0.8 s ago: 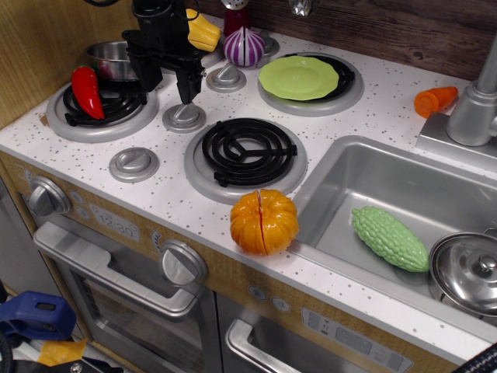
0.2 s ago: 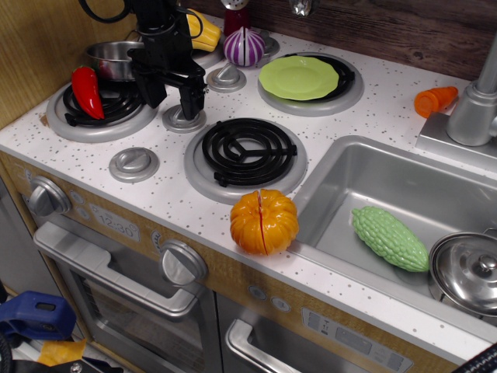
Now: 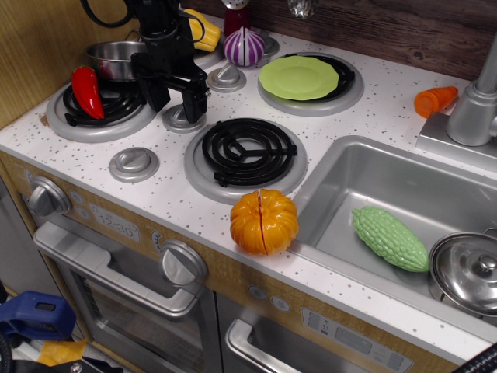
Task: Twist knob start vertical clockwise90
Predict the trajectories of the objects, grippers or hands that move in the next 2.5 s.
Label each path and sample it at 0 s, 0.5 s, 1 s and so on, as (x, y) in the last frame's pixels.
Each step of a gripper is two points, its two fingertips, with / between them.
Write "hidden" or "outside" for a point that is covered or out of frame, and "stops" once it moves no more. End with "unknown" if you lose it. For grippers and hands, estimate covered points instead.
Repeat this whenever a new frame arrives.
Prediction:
black robot gripper: (158, 110)/(193, 123) (163, 111)/(187, 120) (176, 115)/(184, 118) (180, 114)/(185, 118) (183, 112)/(182, 118) (182, 112)/(180, 117)

